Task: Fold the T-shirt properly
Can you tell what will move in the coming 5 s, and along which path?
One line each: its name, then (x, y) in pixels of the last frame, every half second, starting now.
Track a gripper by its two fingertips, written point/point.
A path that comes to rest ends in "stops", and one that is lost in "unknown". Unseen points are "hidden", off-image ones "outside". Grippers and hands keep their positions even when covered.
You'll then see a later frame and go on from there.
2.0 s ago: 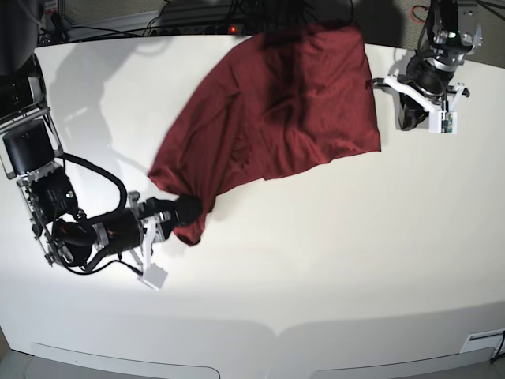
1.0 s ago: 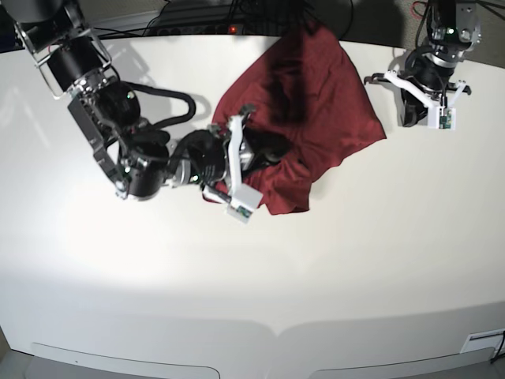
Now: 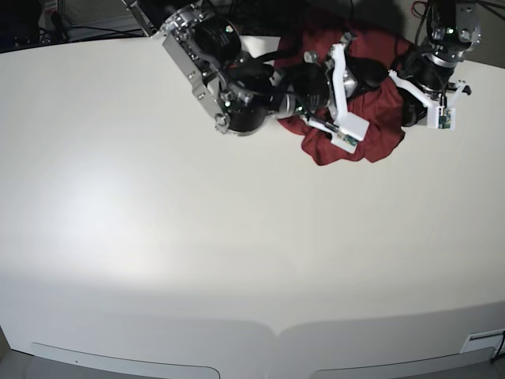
dark red T-shirt: (347, 91) (347, 86) (341, 92) (340, 95) (339, 127) (338, 170) (337, 172) (337, 172) (337, 172) (339, 169) (343, 165)
robot's left gripper: (400, 124)/(400, 124) (400, 126)/(400, 126) (413, 100)/(413, 100) (370, 73)/(369, 73) (359, 130)/(359, 130) (342, 174)/(342, 174) (372, 208)/(367, 207) (356, 207)/(338, 203) (361, 213)/(345, 210) (361, 229)/(358, 229) (405, 188)/(402, 187)
robot's right gripper: (405, 76)/(404, 78) (407, 49)/(402, 73) (379, 176)/(366, 200) (288, 234)/(270, 251) (264, 236)/(246, 251) (263, 231)/(246, 246) (254, 227)/(236, 240) (251, 208)/(234, 218) (237, 208)/(220, 218) (231, 217)/(214, 226) (231, 217)/(214, 226)

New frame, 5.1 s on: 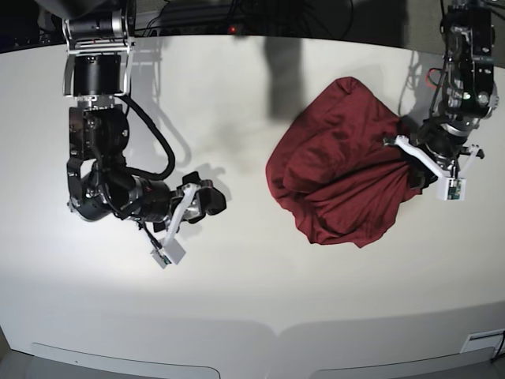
dark red T-shirt: (343, 164) (351, 156) (357, 150) (357, 150) (357, 150) (357, 150) (357, 150) (357, 150) (357, 152) (363, 147) (366, 142)
robot's left gripper: (414, 185)/(411, 185) (420, 152)/(417, 151) (437, 183)/(415, 176) (406, 227)/(387, 216) (382, 231)/(366, 219) (391, 236)/(375, 224) (385, 221)/(370, 208) (375, 214)/(375, 213) (379, 216)/(378, 215) (350, 116)/(350, 116) (353, 65)/(352, 64)

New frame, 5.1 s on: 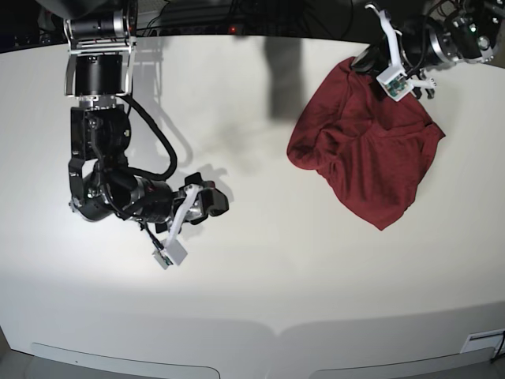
dark red T-shirt: (367, 141) (367, 141) (367, 141) (367, 141) (367, 141) (368, 139) (373, 134) (384, 128) (391, 140) (402, 170) (346, 205)
robot's left gripper: (354, 64)/(354, 64) (351, 102)/(338, 82) (380, 139)/(365, 124) (369, 130)/(354, 115) (359, 123)/(358, 122) (346, 69)/(345, 68) (355, 33)/(355, 33) (401, 50)/(401, 50) (424, 73)/(424, 73) (450, 147)/(450, 147) (397, 208)/(396, 208)

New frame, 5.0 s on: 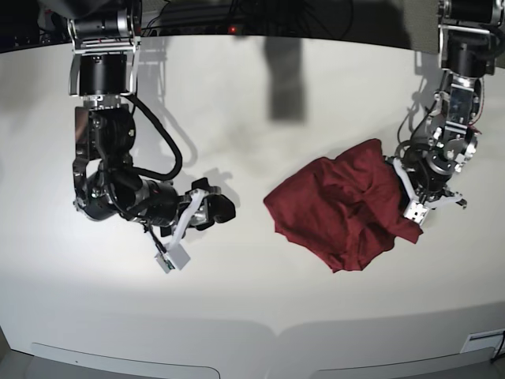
dark red T-shirt: (346, 205) (333, 213) (347, 215) (348, 213) (348, 212) stops
robot's left gripper: (397, 208)/(396, 208) (437, 200)/(437, 200) (435, 192)/(424, 189) (429, 205)/(429, 205) (396, 162)/(396, 162) (412, 146)/(412, 146) (441, 148)/(441, 148) (463, 137)/(462, 137) (478, 51)/(478, 51) outside outside
robot's right gripper: (240, 224)/(223, 233) (241, 229)/(224, 238) (255, 232)/(238, 241) (270, 253)/(270, 253) (288, 223)/(288, 223) (287, 190)/(287, 190) (279, 200)/(279, 200) (197, 172)/(197, 172) (152, 88)/(152, 88) outside outside

